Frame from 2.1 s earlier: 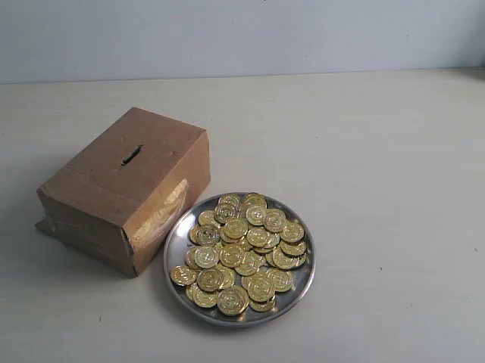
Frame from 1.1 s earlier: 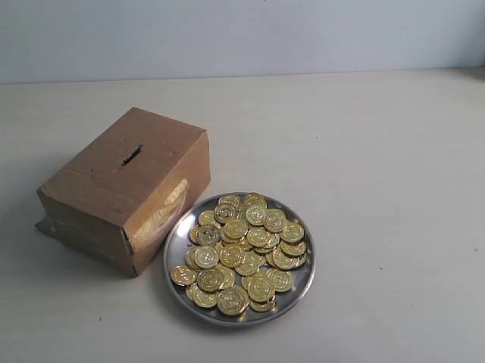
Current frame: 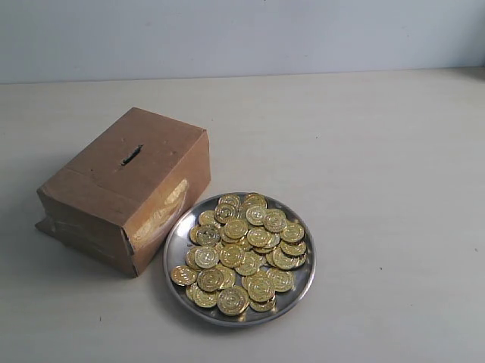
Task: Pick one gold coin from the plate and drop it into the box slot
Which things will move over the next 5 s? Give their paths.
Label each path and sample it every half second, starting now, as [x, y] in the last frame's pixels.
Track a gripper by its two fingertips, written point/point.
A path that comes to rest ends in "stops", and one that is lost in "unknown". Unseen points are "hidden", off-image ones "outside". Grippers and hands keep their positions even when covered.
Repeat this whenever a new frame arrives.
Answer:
robot's right gripper: outside outside [481, 180]/[481, 180] [336, 186]/[336, 186] [276, 202]/[277, 201] [265, 230]/[278, 207] [274, 232]/[273, 203] [271, 237]/[271, 208] [268, 239]/[269, 211] [268, 238]/[269, 213] [256, 233]/[259, 207]

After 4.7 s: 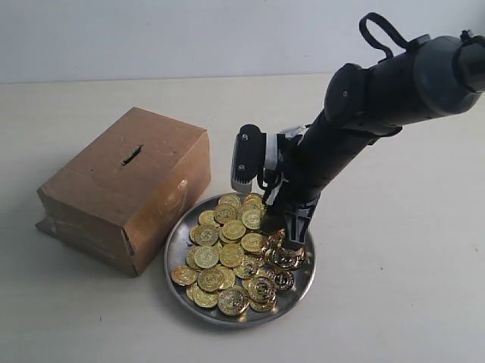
gold coin: [269, 218] hidden hidden hidden [192, 242] [204, 223] [202, 213] [200, 203] [197, 198] [191, 193] hidden
robot's left gripper: outside outside outside outside outside outside [52, 210]/[65, 188] [138, 216]/[156, 196] [176, 202]/[197, 183] [191, 205]/[214, 186] [203, 197]/[215, 188]
robot's right gripper: [265, 231]/[267, 206] [241, 238]/[245, 213] [194, 276]/[197, 246] [177, 325]/[176, 287] [190, 271]/[190, 236] [202, 249]/[204, 215] [201, 244]/[203, 211] [196, 227]/[200, 194] [194, 223]/[199, 190] [187, 214]/[194, 182] [186, 213]/[193, 181]

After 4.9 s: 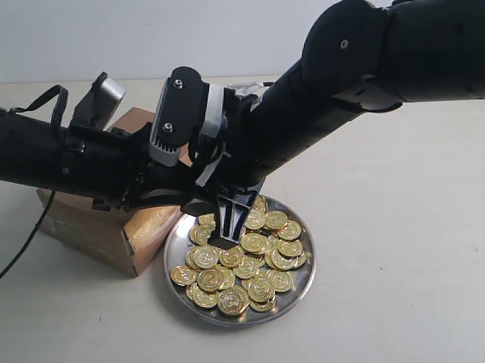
gold coin: hidden hidden hidden [139, 137] [114, 138] [125, 150] hidden hidden hidden hidden hidden
robot's left gripper: [203, 197]/[215, 188] [207, 194]/[208, 193] [205, 198]/[206, 197] [146, 137]/[147, 137] [121, 138]/[122, 138] [131, 147]/[132, 147] [133, 156]/[134, 157] [120, 151]/[149, 162] [104, 61]/[104, 61] outside outside
robot's right gripper: [186, 213]/[193, 181] [186, 212]/[193, 180] [185, 204]/[196, 156] [266, 190]/[267, 189] [281, 202]/[281, 201] [281, 203]/[281, 203] [281, 203]/[281, 203] [281, 203]/[281, 203] [271, 186]/[271, 186] [271, 186]/[271, 186] outside

